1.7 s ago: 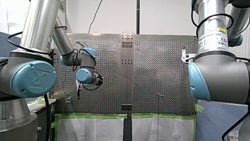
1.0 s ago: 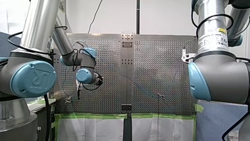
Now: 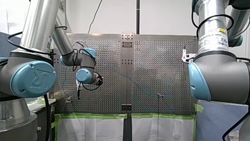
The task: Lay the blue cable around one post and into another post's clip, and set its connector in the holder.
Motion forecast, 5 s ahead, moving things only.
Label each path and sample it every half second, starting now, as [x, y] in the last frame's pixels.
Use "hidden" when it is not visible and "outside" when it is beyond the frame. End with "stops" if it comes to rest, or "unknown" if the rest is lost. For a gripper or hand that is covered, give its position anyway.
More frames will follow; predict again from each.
robot's right gripper: [187, 60] [186, 59] [186, 59] [186, 59] [186, 59] [186, 59] [186, 60] [187, 59] [189, 59] [194, 61] [198, 59]

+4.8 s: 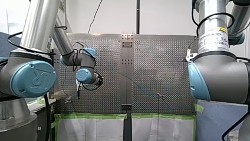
robot's right gripper: [197, 61] [193, 55] [183, 53] [173, 56] [163, 63] [153, 63] [141, 67] [133, 69] [136, 75] stops

